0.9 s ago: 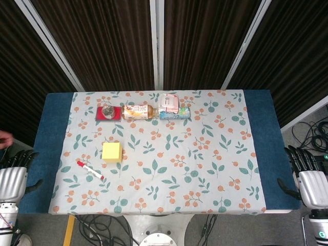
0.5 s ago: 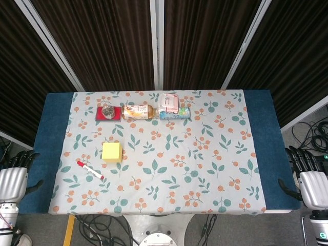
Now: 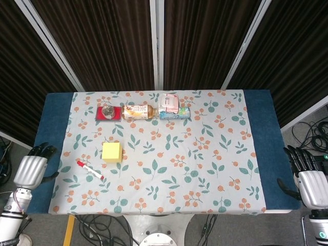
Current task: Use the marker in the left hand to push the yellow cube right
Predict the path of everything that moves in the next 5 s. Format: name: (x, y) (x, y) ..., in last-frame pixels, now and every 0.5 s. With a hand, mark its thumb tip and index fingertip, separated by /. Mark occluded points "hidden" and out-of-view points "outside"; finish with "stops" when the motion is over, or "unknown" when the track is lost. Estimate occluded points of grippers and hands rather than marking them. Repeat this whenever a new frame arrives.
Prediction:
white marker with red cap: (90, 170) (90, 170) (90, 170) (90, 170) (90, 171) (87, 169) (78, 161) (87, 153) (100, 151) (120, 151) (134, 154)
yellow cube: (112, 152) (112, 152) (112, 152) (112, 152) (112, 152) (112, 152) (112, 152) (114, 152) (123, 152) (143, 155) (157, 159)
left robot hand: (58, 173)/(56, 149) (77, 172)/(83, 155) (85, 171)/(92, 158) (87, 171)/(94, 159) (88, 171)/(93, 160) (84, 170)/(87, 158) (75, 163)/(77, 150) (84, 155)/(87, 143) (98, 153)/(102, 141) (117, 153)/(122, 140) (131, 155)/(136, 143)

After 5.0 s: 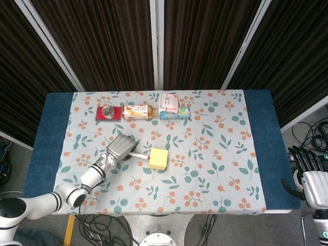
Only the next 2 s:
white marker with red cap: (135, 154) (146, 157) (147, 157) (125, 152) (126, 149)
yellow cube: (158, 159) (169, 162) (174, 163) stops
left robot hand: (132, 155)/(137, 143) (143, 158)/(149, 146) (143, 157)/(150, 146) (121, 153)/(126, 142) (97, 148)/(102, 131)

